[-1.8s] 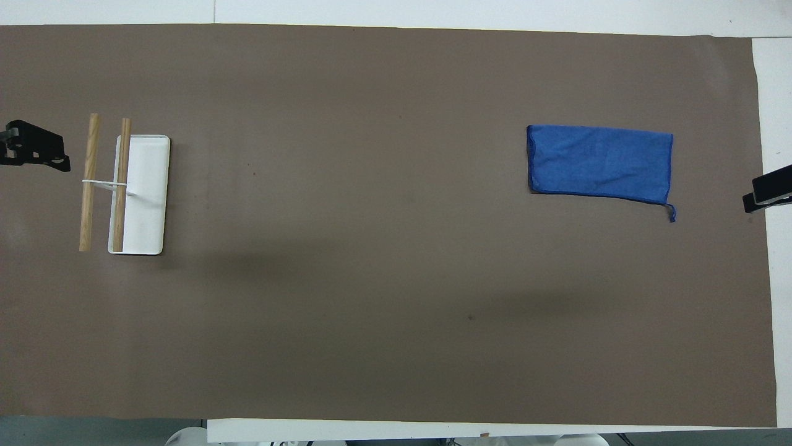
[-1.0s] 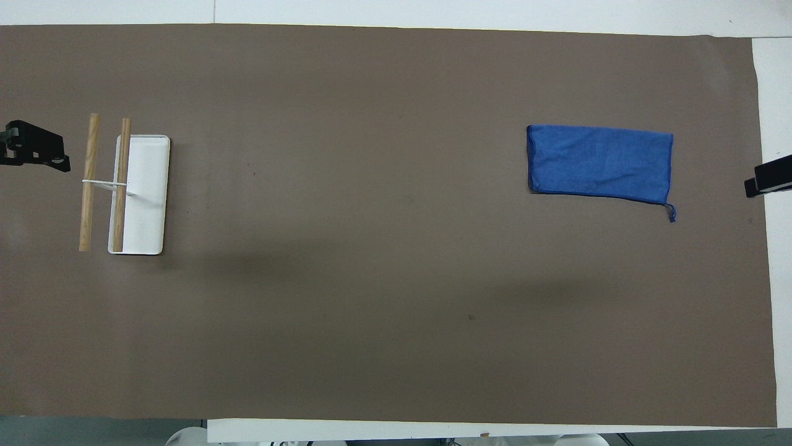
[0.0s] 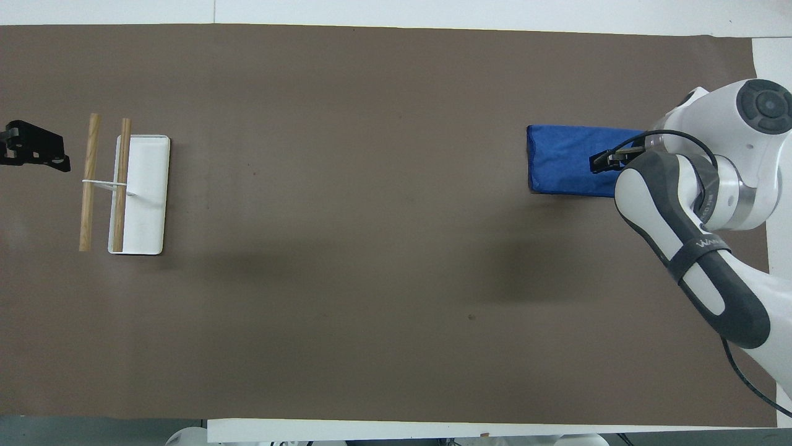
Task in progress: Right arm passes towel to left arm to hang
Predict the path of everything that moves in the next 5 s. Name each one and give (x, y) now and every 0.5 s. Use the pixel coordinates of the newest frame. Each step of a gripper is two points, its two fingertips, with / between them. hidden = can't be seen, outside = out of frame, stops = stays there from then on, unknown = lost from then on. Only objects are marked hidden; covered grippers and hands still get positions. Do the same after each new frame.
blue towel: (600, 162) (600, 162) (599, 162) (593, 161) (561, 157) (477, 162) (370, 180) (318, 189) (311, 190) stops
robot's left gripper: (54, 163)/outside (54, 163)/outside (54, 163)/outside (54, 163)/outside (54, 164)/outside (50, 159)/outside (155, 115)/(125, 171) (243, 141)/(220, 198) (256, 157)/(237, 202) (264, 162)/(252, 204) (269, 173)/(266, 211)
robot's right gripper: (638, 165)/(594, 168) (622, 166)/(580, 169) (613, 168)/(583, 169) (598, 170)/(596, 170) (581, 156)/(579, 156) (482, 160)/(480, 159) (374, 164)/(372, 161) (320, 173)/(319, 170) stops

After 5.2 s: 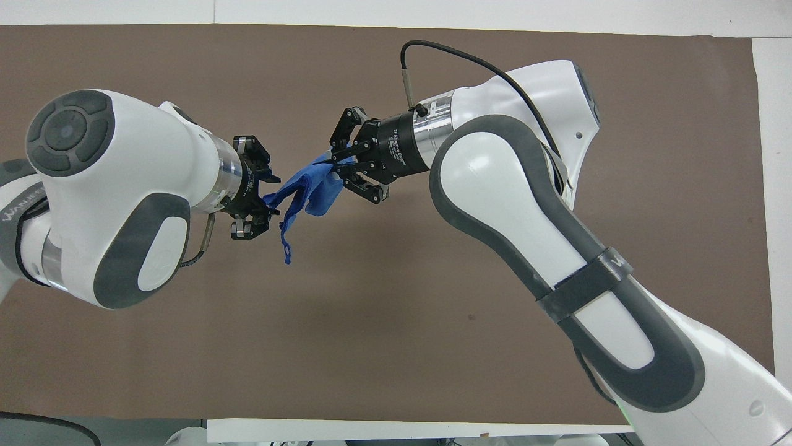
blue towel: (311, 190) (312, 187) (296, 180) (262, 171) (180, 173) (134, 161) (110, 170) (99, 172) (97, 175) (123, 177) (123, 177)
robot's left gripper: (270, 178)/(270, 208) (266, 184)/(266, 186) (261, 173)/(260, 175) (234, 163)/(233, 165) (134, 155)/(133, 157) (56, 150)/(55, 152) (23, 161)/(23, 163) outside outside outside (5, 140)/outside
robot's right gripper: (319, 171)/(317, 168) (319, 171)/(318, 168) (323, 180)/(315, 158) (411, 184)/(369, 148) (562, 140)/(510, 134) (703, 130)/(636, 137) outside/(718, 145) outside/(716, 154) outside/(717, 154) (790, 155)/(709, 160) (790, 182)/(708, 183)

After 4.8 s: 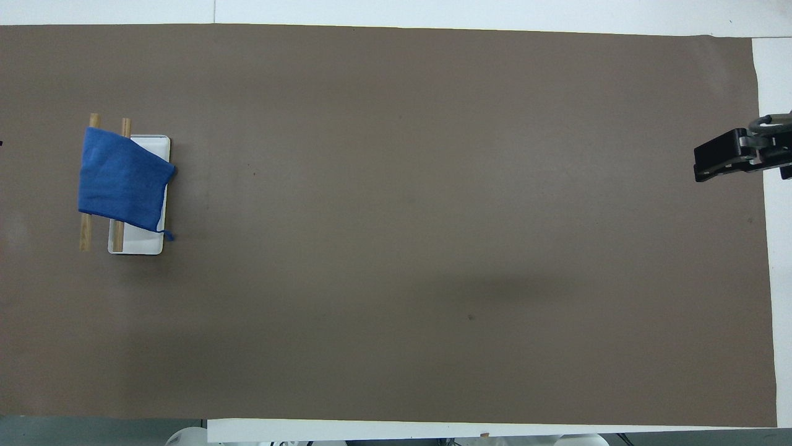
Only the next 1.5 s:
robot's left gripper: outside (30, 167)/outside (24, 179)/outside (30, 204)/outside
robot's right gripper: (783, 172)/(702, 174) outside/(717, 189) stops

